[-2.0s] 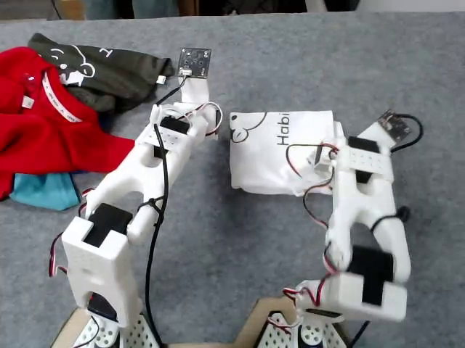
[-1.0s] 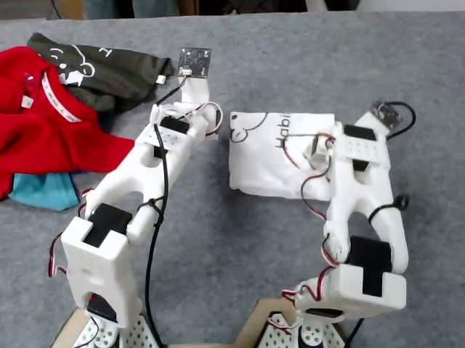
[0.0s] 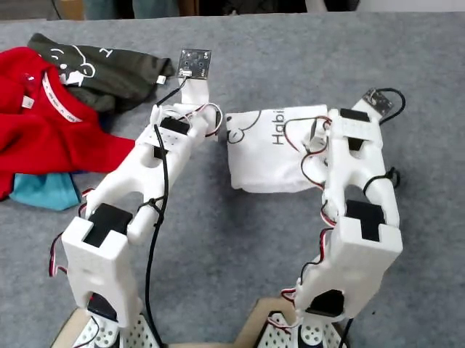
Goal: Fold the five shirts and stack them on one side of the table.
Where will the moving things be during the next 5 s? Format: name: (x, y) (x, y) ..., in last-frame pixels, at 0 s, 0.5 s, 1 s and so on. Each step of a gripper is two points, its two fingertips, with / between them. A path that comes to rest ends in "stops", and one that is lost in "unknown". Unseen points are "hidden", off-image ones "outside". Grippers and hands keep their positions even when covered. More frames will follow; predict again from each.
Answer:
white printed shirt: (283, 149) (297, 132) (328, 130) stops
red shirt: (40, 126) (40, 126) (40, 126) (40, 126) (40, 126) (39, 133) (124, 172) (208, 229) (222, 240) (222, 239) (216, 238)
left gripper: (201, 136)/(211, 136) (201, 136)/(211, 136) (188, 129)/(199, 129) (118, 104)/(136, 101) (44, 123)/(63, 112) (38, 122)/(46, 117) (136, 155)/(141, 158) (171, 188)/(176, 185) (129, 198)/(140, 188) (118, 207)/(130, 203) (100, 190)/(107, 188)
right gripper: (314, 150)/(321, 156) (335, 126)/(340, 131) (368, 119)/(375, 125) (367, 95)/(380, 104) (338, 89)/(355, 97) (333, 87)/(351, 95) (308, 87)/(327, 93) (291, 95)/(309, 99) (285, 122)/(304, 125) (299, 175)/(316, 177) (305, 199)/(318, 200)

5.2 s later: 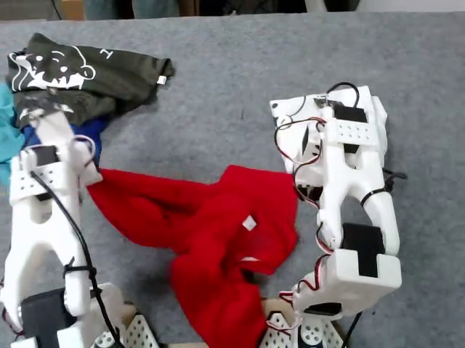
red shirt: (211, 238) (196, 231) (181, 225) (181, 225) (181, 225) (180, 224) (179, 224) (191, 217) (206, 208) (211, 212) (211, 212)
left gripper: (86, 176)/(92, 174) (72, 165)/(83, 156) (57, 153)/(73, 137) (57, 153)/(75, 139) (57, 154)/(76, 140) (52, 154)/(72, 140) (48, 154)/(70, 141) (47, 151)/(61, 142) (62, 136)/(68, 130) (108, 115)/(118, 111) (109, 118)/(115, 117)
right gripper: (302, 199)/(315, 199) (271, 175)/(286, 175) (240, 150)/(256, 150) (230, 150)/(244, 149) (222, 150)/(234, 149) (225, 153)/(234, 152) (228, 155)/(234, 155) (248, 135)/(255, 135) (281, 123)/(288, 123) (296, 141)/(302, 141) (295, 139)/(302, 139)

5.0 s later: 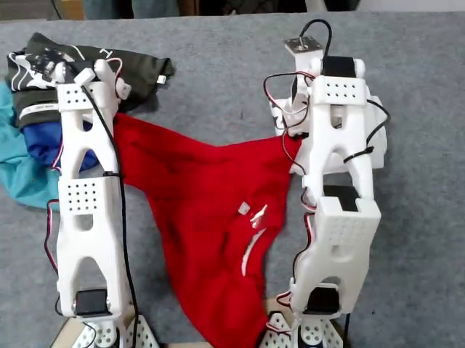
red shirt: (211, 212) (211, 207) (212, 194) (213, 147) (216, 125) (218, 176) (217, 155) (217, 178) (220, 196) (219, 203) (219, 204)
left gripper: (109, 118)/(115, 117) (109, 118)/(115, 116) (99, 111)/(105, 110) (44, 80)/(51, 79) (1, 74)/(8, 73) (22, 115)/(30, 117) (80, 67)/(86, 67) (102, 125)/(108, 124) (126, 222)/(132, 222) (113, 252)/(119, 254) (103, 257)/(114, 265)
right gripper: (295, 139)/(302, 139) (294, 128)/(300, 128) (303, 107)/(309, 108) (353, 50)/(360, 52) (389, 3)/(396, 6) (352, 0)/(360, 2) (291, 4)/(297, 6) (290, 75)/(296, 77) (305, 158)/(312, 156) (319, 229)/(325, 225) (314, 250)/(322, 245)

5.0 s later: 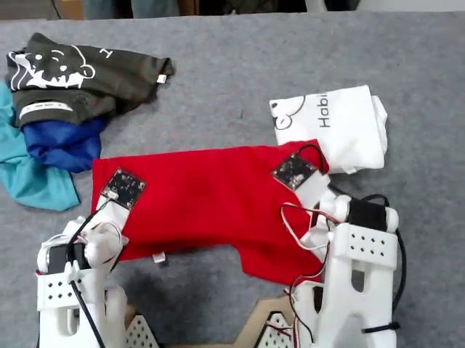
left gripper: (103, 257)/(114, 265) (91, 248)/(104, 257) (84, 236)/(98, 244) (98, 211)/(113, 212) (104, 200)/(119, 197) stops
right gripper: (314, 250)/(322, 245) (318, 239)/(328, 231) (314, 231)/(325, 220) (276, 232)/(291, 222) (259, 245)/(276, 234) (259, 237)/(276, 227) (260, 226)/(276, 215) (259, 224)/(275, 213) (259, 223)/(274, 211) (260, 253)/(273, 240) (259, 247)/(271, 233)

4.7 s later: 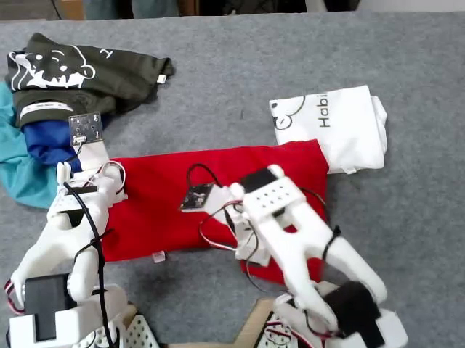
right gripper: (258, 267)/(270, 253) (259, 233)/(272, 219) (259, 238)/(272, 224) (266, 259)/(277, 246) (261, 239)/(273, 225) (261, 241)/(272, 228) (262, 264)/(270, 254) (273, 245)/(279, 239) (291, 198)/(296, 193) (300, 161)/(306, 157) (302, 152)/(311, 145)

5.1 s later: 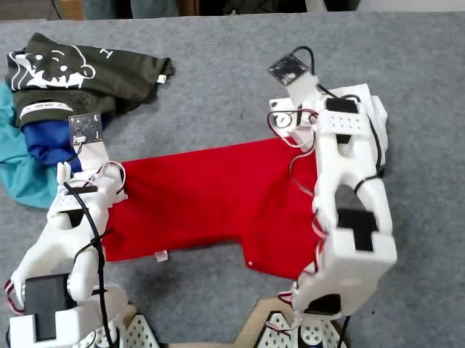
right gripper: (302, 152)/(312, 144) (298, 176)/(309, 165) (294, 200)/(305, 187) (282, 272)/(286, 253) (279, 278)/(283, 259) (278, 273)/(283, 256) (281, 279)/(285, 262) (275, 280)/(278, 269) (272, 257)/(275, 251) (273, 225)/(275, 219) (273, 200)/(275, 194)

